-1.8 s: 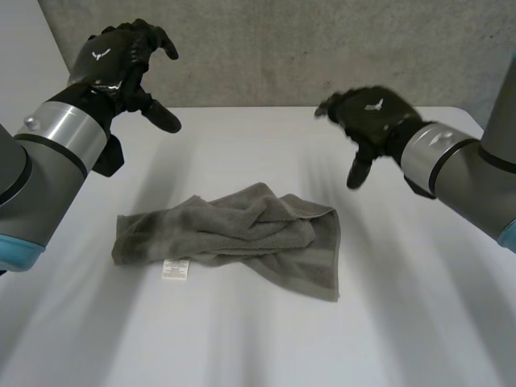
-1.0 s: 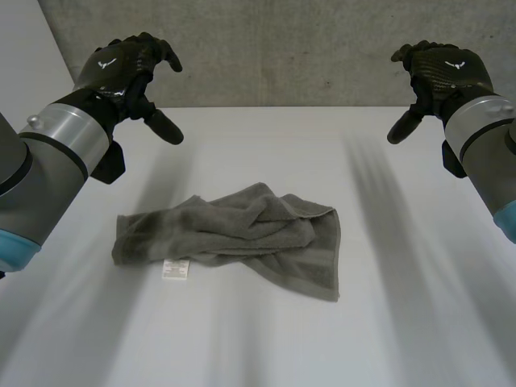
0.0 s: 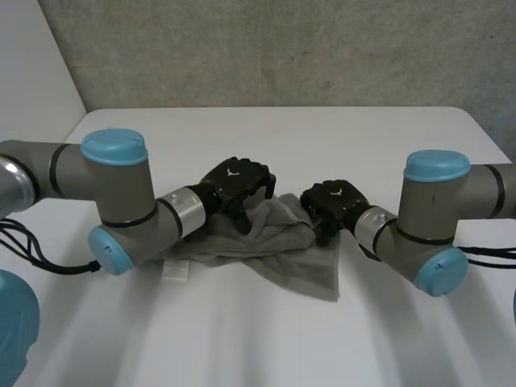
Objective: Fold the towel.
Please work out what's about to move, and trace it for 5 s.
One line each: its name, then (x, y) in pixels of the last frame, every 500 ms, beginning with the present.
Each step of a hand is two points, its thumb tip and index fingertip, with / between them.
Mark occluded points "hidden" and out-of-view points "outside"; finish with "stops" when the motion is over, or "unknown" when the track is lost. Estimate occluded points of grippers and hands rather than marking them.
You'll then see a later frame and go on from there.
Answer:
gray towel: (238, 236) (238, 211) (221, 156) (216, 190) (210, 192) (198, 151) (181, 150) (230, 205) (248, 214) (262, 222) (262, 222)
left robot hand: (245, 231)/(268, 197) (232, 141)/(246, 118) (197, 58)/(209, 38) (159, 163)/(173, 141) (124, 183)/(137, 161) (92, 115)/(104, 100) (129, 133)/(141, 115) (162, 284)/(185, 234) (164, 258)/(186, 215) (167, 238)/(188, 201) (169, 237)/(188, 205)
right robot hand: (322, 244)/(306, 210) (324, 139)/(309, 112) (315, 93)/(299, 34) (303, 189)/(281, 138) (286, 194)/(268, 158) (286, 116)/(274, 97) (318, 167)/(295, 145) (378, 230)/(357, 210) (396, 238)/(375, 219) (410, 246)/(389, 227) (409, 250)/(389, 231)

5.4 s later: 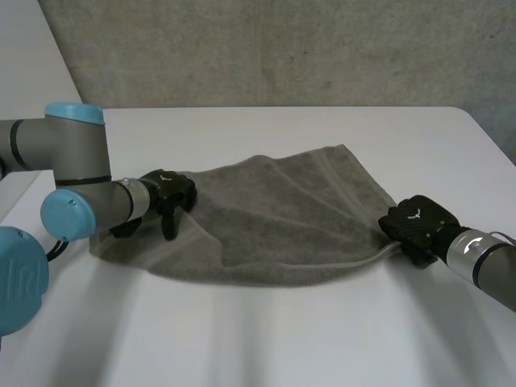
gray towel: (262, 223) (262, 224) (262, 226) (257, 214) (241, 152) (264, 124) (273, 160) (282, 197) (287, 210) (288, 208) (295, 207)
left robot hand: (170, 237)/(189, 209) (170, 242)/(186, 219) (169, 246)/(184, 229) (162, 222)/(175, 208) (133, 106)/(144, 87) (118, 99)/(129, 82) (121, 136)/(134, 116) (124, 173)/(140, 149) (131, 182)/(146, 150) (141, 172)/(152, 129) (148, 174)/(158, 124)
right robot hand: (409, 254)/(389, 235) (408, 256)/(387, 237) (407, 257)/(386, 239) (405, 233)/(384, 214) (398, 123)/(377, 101) (392, 101)/(373, 79) (412, 144)/(390, 121) (431, 187)/(407, 164) (428, 195)/(403, 165) (412, 181)/(386, 139) (412, 169)/(387, 124)

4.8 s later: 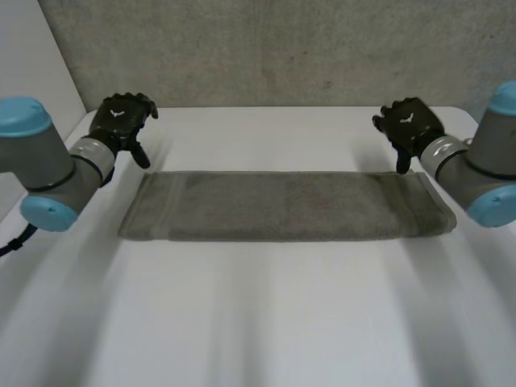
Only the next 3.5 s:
gray towel: (289, 206) (305, 208) (321, 210) (326, 212) (281, 214) (281, 214) (300, 220) (286, 226)
left robot hand: (147, 166)/(156, 117) (150, 186)/(161, 134) (154, 205)/(165, 151) (157, 221)/(169, 165) (156, 224)/(169, 168) (162, 229)/(175, 172) (164, 228)/(177, 171) (184, 196)/(193, 135)
right robot hand: (401, 172)/(376, 123) (428, 165)/(405, 126) (455, 158)/(434, 129) (441, 165)/(422, 143) (263, 222)/(247, 201) (344, 245)/(322, 219) (387, 240)/(366, 213) (306, 265)/(280, 240)

